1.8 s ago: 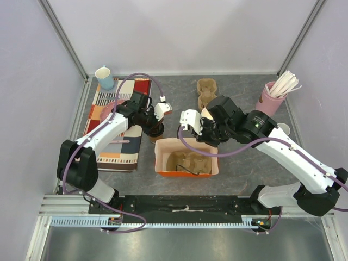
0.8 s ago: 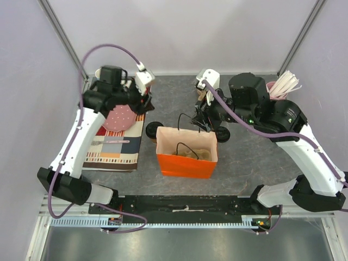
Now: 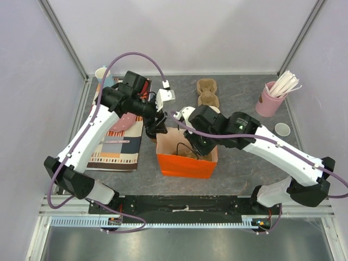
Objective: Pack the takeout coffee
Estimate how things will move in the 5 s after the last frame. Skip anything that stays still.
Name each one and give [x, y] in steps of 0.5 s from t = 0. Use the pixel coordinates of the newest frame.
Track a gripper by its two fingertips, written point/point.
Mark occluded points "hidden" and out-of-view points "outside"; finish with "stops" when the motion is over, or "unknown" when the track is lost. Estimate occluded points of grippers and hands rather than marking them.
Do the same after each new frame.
orange paper bag: [186, 153] [183, 154] [180, 156] [181, 156] [181, 156] [181, 158] [181, 154] [183, 153] [182, 152] [180, 157] [180, 159]
brown pulp cup tray: [189, 159] hidden hidden hidden hidden hidden hidden hidden hidden hidden [183, 166]
robot's left gripper: [165, 119]/[167, 132] [166, 134]/[166, 134] [165, 132]/[165, 132] [164, 133]/[164, 133] [166, 135]/[166, 135] [166, 137]/[166, 137] [166, 137]/[166, 137] [170, 134]/[170, 134] [169, 134]/[169, 134] [167, 134]/[167, 134] [166, 135]/[166, 135]
robot's right gripper: [195, 151]/[196, 149] [190, 152]/[191, 151] [190, 158]/[190, 158] [188, 164]/[188, 164] [191, 156]/[191, 156] [193, 164]/[193, 164] [188, 161]/[188, 161] [191, 160]/[191, 156] [194, 164]/[197, 150] [189, 155]/[195, 141] [184, 147]/[193, 133]

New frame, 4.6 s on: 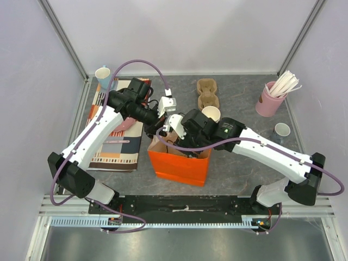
orange paper bag: [179, 160] [180, 159] [184, 163] [187, 167] [190, 163] [194, 156] [194, 152] [195, 155] [195, 155] [195, 155] [198, 158]
brown pulp cup tray: hidden [183, 166] [187, 164] [190, 163] [192, 161] [192, 160] [192, 157] [193, 159] [194, 158] [194, 159] hidden
robot's left gripper: [167, 135]/[167, 135] [165, 137]/[165, 137] [168, 143]/[168, 143] [171, 147]/[171, 147] [174, 145]/[174, 145] [172, 142]/[172, 142] [170, 139]/[170, 139] [171, 142]/[171, 142] stops
robot's right gripper: [187, 153]/[194, 138] [183, 143]/[192, 129] [197, 133]/[210, 121] [202, 125]/[218, 115] [200, 127]/[216, 118] [193, 117]/[207, 110] [196, 144]/[197, 143] [179, 145]/[194, 133] [193, 131]/[193, 131] [196, 148]/[196, 148] [201, 154]/[201, 154]

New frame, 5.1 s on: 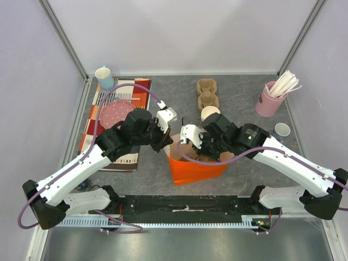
orange paper bag: [198, 159] [199, 158] [199, 157] [200, 156] [191, 155] [192, 158] [200, 156] [197, 155] [199, 155] [200, 158] [197, 160]
robot's left gripper: [173, 141]/[173, 141] [174, 139]/[174, 139] [175, 140]/[175, 140] [180, 136]/[180, 136] [172, 143]/[172, 143] [172, 142]/[172, 142] [180, 137]/[180, 137] [176, 136]/[176, 136] [180, 133]/[180, 133] [182, 133]/[182, 133] [177, 139]/[177, 139]
robot's right gripper: [201, 154]/[201, 154] [202, 165]/[202, 165] [200, 166]/[200, 166] [204, 164]/[204, 164] [204, 164]/[204, 164] [210, 163]/[210, 163] [211, 161]/[211, 161] [210, 161]/[210, 161] [213, 164]/[213, 164] [216, 167]/[216, 167] [216, 170]/[216, 170]

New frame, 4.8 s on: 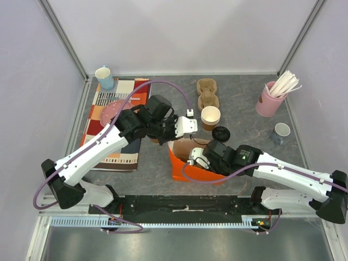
orange paper bag: [199, 161] [193, 158] [188, 153] [195, 145] [199, 147] [196, 151] [193, 155] [194, 152] stops
brown pulp cup tray: hidden hidden [188, 151] [196, 147] [204, 152] [198, 156] [193, 160] stops
robot's left gripper: [178, 138]/[178, 138] [172, 135]/[172, 135] [168, 129]/[168, 129] [172, 132]/[172, 132] [176, 130]/[176, 130] [173, 134]/[173, 134] [172, 137]/[172, 137] [171, 135]/[171, 135] [172, 125]/[178, 134] [152, 89]/[160, 97] [149, 116]/[152, 122]
robot's right gripper: [217, 170]/[217, 170] [207, 164]/[207, 164] [193, 163]/[200, 153] [188, 154]/[199, 148] [190, 159]/[201, 153] [194, 174]/[204, 167] [193, 171]/[202, 162] [196, 165]/[206, 155] [194, 149]/[207, 139] [191, 118]/[209, 109] [191, 95]/[209, 89]

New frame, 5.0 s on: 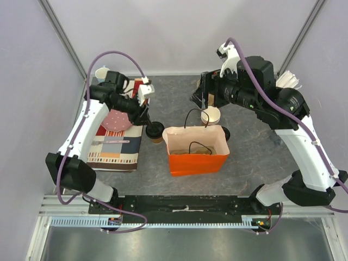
brown coffee cup with black lid: [155, 133] [155, 133] [155, 133] [156, 134] [156, 133] [157, 125] [156, 104] [160, 96] [171, 115] [173, 133] [180, 134]
robot's left gripper: [150, 118]/[152, 124] [155, 130]/[156, 138] [158, 131]/[158, 136] [159, 132]/[160, 137] [159, 134]/[159, 134] [159, 125]/[159, 125] [149, 90]/[149, 90] [161, 106]/[161, 106] [168, 121]/[168, 121] [166, 134]/[166, 134] [175, 139]/[175, 139]
robot's right gripper: [192, 96]/[209, 90] [202, 104]/[219, 101] [203, 111]/[220, 109] [204, 113]/[221, 111] [203, 114]/[220, 111] [203, 113]/[220, 111] [202, 107]/[219, 104] [198, 106]/[215, 104] [192, 91]/[208, 93] [193, 96]/[209, 99] [202, 102]/[217, 105]

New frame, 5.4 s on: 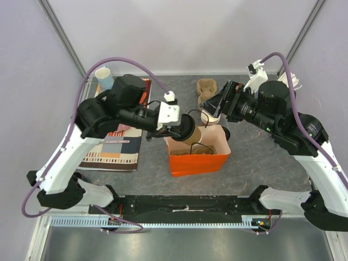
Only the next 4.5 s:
brown coffee cup with black lid: [186, 130] [196, 130] [203, 130] [205, 132] [204, 137] [200, 142] [196, 140] [185, 140] [176, 142] hidden
robot's left gripper: [181, 135]/[181, 135] [192, 136]/[192, 136] [195, 135]/[195, 135] [197, 136]/[197, 136] [196, 141]/[196, 141] [197, 147]/[197, 147] [196, 143]/[196, 143] [190, 139]/[190, 139] [184, 138]/[184, 138] [182, 143]/[182, 143]
robot's right gripper: [202, 103]/[217, 106] [205, 106]/[220, 109] [204, 108]/[220, 111] [208, 109]/[224, 114] [210, 114]/[225, 120] [216, 122]/[229, 129] [216, 121]/[227, 128] [210, 120]/[221, 127] [217, 122]/[228, 129] [218, 124]/[229, 131]

